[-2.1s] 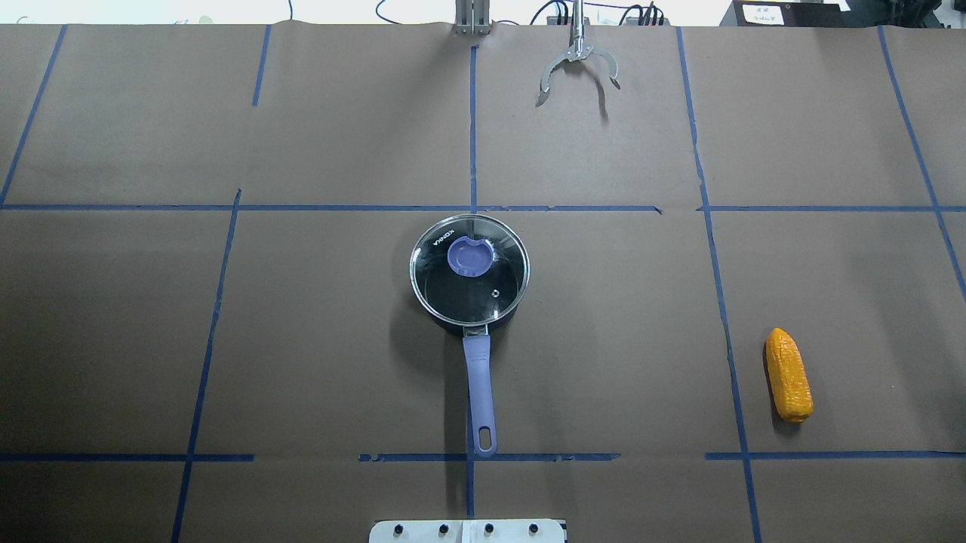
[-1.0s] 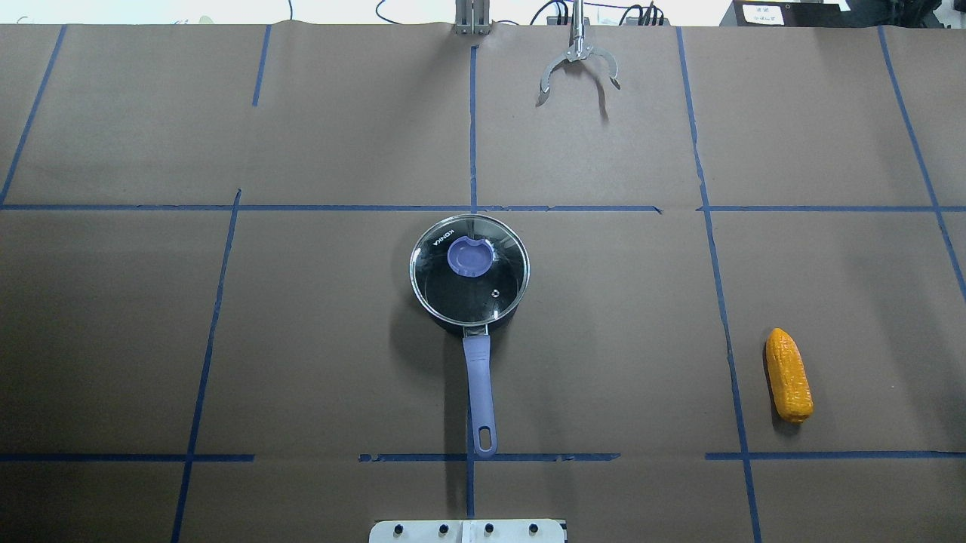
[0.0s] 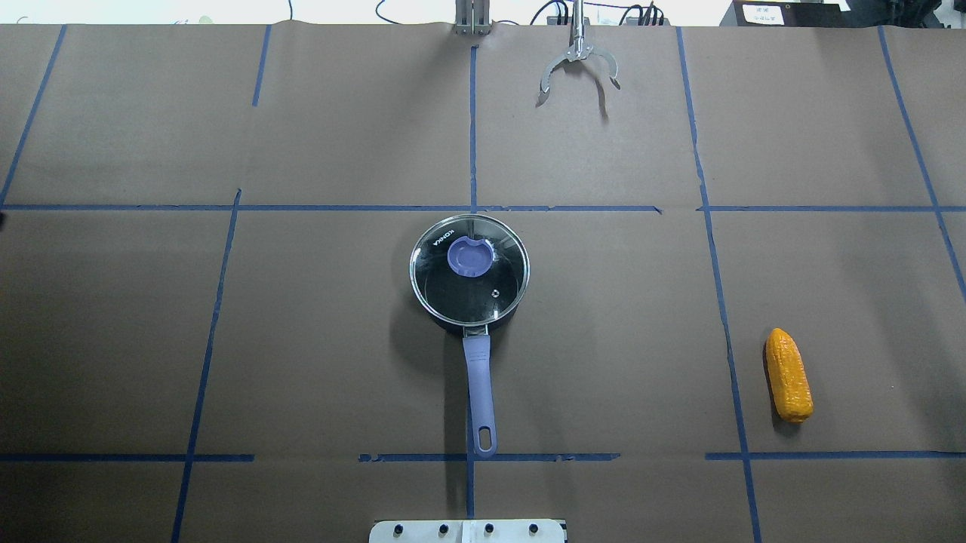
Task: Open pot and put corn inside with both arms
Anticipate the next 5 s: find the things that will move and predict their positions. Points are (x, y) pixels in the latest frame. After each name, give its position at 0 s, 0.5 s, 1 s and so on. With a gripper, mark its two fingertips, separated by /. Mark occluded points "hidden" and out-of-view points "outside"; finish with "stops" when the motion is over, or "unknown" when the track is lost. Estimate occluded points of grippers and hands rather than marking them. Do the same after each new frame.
glass lid with purple knob: (469, 268) (469, 268) (469, 268) (469, 268) (469, 268) (469, 268) (469, 269) (469, 271) (468, 273) (466, 256) (354, 232)
robot's left gripper: outside (167, 269)/(238, 265) (301, 280)/(372, 276) (381, 246)/(450, 242) (435, 240)/(500, 238) (440, 241)/(502, 241) (439, 247)/(499, 247) (433, 253)/(488, 253) (445, 260)/(488, 259) (446, 237)/(494, 234) (328, 211)/(377, 212)

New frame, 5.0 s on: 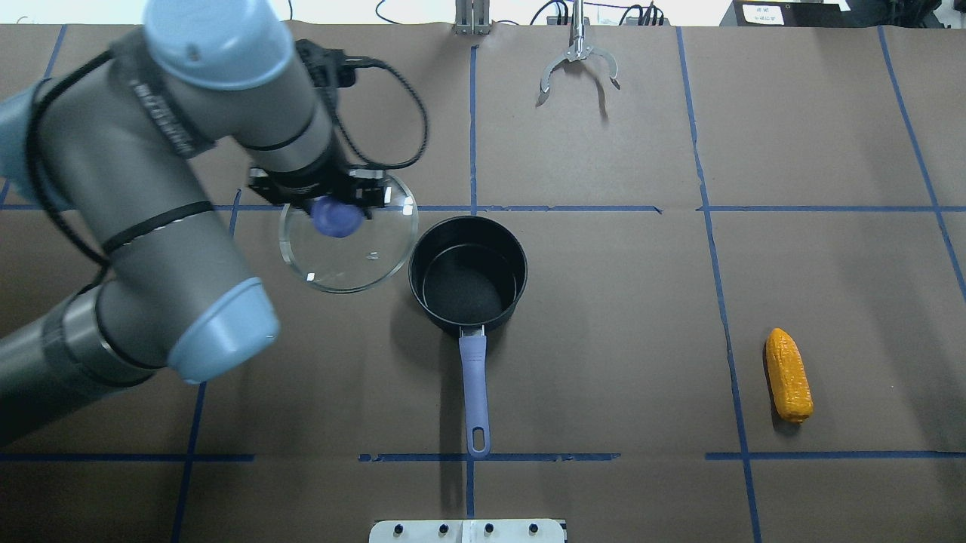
glass lid with purple knob: (349, 231) (274, 270) (278, 291) (288, 302) stops
yellow corn cob: (788, 374) (788, 374) (788, 374) (788, 374) (788, 374) (788, 374) (788, 374) (788, 374) (788, 374) (772, 369) (728, 355)
robot's left gripper: (321, 212)/(370, 213) (238, 250)/(284, 254) (253, 277)/(296, 278) (263, 284)/(304, 285) (266, 288)/(307, 289) (221, 256)/(281, 256) (137, 235)/(202, 229) (74, 229)/(141, 228) (1, 224)/(71, 227) outside/(36, 225) outside/(17, 227)
robot's right gripper: outside outside outside outside outside (929, 259)/outside (823, 296)/(880, 301) (769, 347)/(827, 350) (767, 373)/(823, 374) (769, 381)/(812, 381) (770, 384)/(794, 383)

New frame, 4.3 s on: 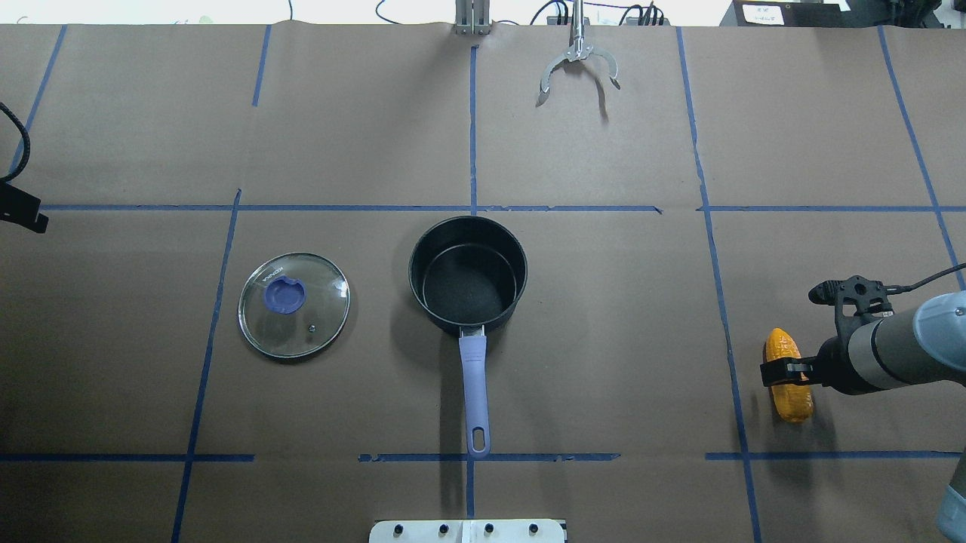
yellow corn cob: (788, 374) (743, 360) (699, 346) (626, 329) (524, 307) (477, 294) (477, 287) (472, 285) stops
robot's left gripper: outside/(41, 226) outside/(22, 228) outside/(4, 225) outside outside outside outside outside outside outside outside
robot's right gripper: (767, 379)/(820, 379) (773, 384)/(799, 384) (736, 372)/(759, 371) (581, 333)/(607, 336) (479, 311)/(506, 317) (459, 299)/(484, 305) (465, 286)/(490, 291) (460, 279)/(488, 286) (461, 255)/(520, 271) (630, 211)/(690, 222) (870, 218)/(927, 213)

